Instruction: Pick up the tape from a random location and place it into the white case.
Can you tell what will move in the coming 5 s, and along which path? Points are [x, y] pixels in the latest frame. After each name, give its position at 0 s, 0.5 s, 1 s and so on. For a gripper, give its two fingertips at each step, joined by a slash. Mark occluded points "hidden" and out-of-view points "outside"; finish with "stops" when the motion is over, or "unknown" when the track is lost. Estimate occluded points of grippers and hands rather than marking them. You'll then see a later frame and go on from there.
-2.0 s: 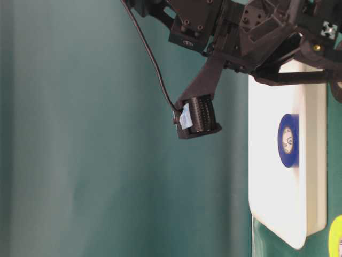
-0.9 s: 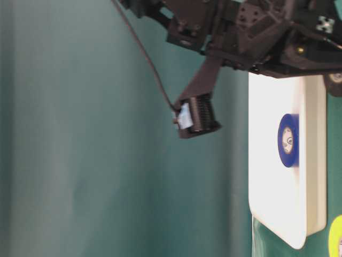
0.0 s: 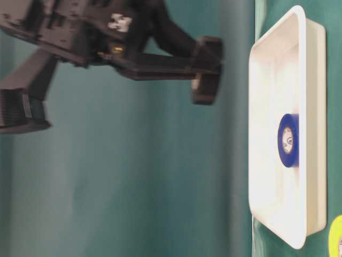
black tape roll: [207, 70] [144, 65] [134, 65] [134, 65] [134, 65] [139, 65] [144, 65] [149, 65] [152, 77] [154, 89] [196, 88]
right gripper: [223, 64]/[220, 66] [156, 58]/[153, 62] [143, 57]/[141, 60] [143, 56]/[141, 60] [144, 56]/[142, 60] [148, 60]/[146, 63] [153, 64]/[151, 67] [157, 68]/[155, 70] [160, 80]/[158, 82] [163, 93]/[161, 95] [207, 93]/[204, 94]

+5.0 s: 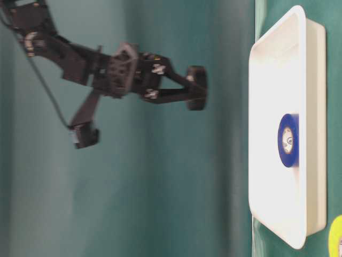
black tape roll: [197, 88] [263, 85] [276, 81] [285, 81] [288, 81] stops
right gripper: [207, 93]/[205, 94] [277, 89]/[272, 88] [291, 86]/[285, 85] [296, 88]/[285, 84] [287, 86]/[277, 82] [237, 79]/[233, 78] [164, 68]/[162, 69] [142, 60]/[140, 63] [135, 72]/[132, 76] outside outside

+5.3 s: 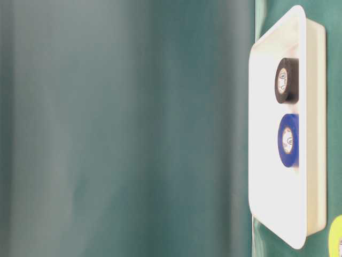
left gripper: outside outside outside outside outside outside outside outside [174, 224]/[164, 218] [206, 237]/[199, 231] [226, 238]/[223, 232]

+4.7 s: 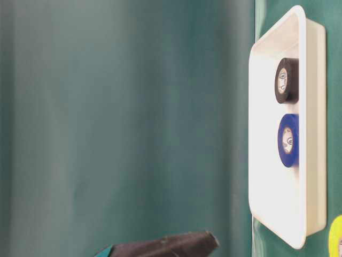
left gripper: [216, 241]/[209, 235] [225, 236]/[222, 231] [222, 234]/[220, 228] [241, 232]/[239, 226] [295, 227]/[292, 222] [340, 221]/[338, 216] outside outside outside outside outside

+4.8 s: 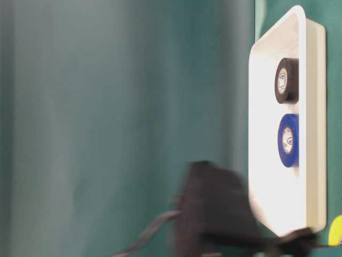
red tape roll: hidden hidden [86, 233] [22, 236] [23, 235] [29, 227] [93, 185] [112, 187] [121, 177] [131, 167] [163, 170]
left gripper: outside outside [158, 252]/[150, 238] outside outside outside [101, 187]/[98, 184] [120, 184]/[117, 182] [129, 174]/[126, 172] [139, 163]/[135, 162] [174, 166]/[170, 165]

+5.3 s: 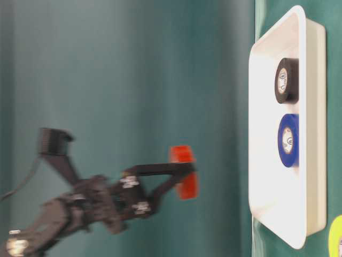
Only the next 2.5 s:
red tape roll: [184, 172] [260, 178] [274, 184] [282, 185] stops
left gripper: [196, 168]/[192, 167] [276, 174]/[269, 172] [291, 180]/[284, 178] [298, 181]/[284, 175] [284, 181]/[273, 175] [237, 180]/[231, 177]

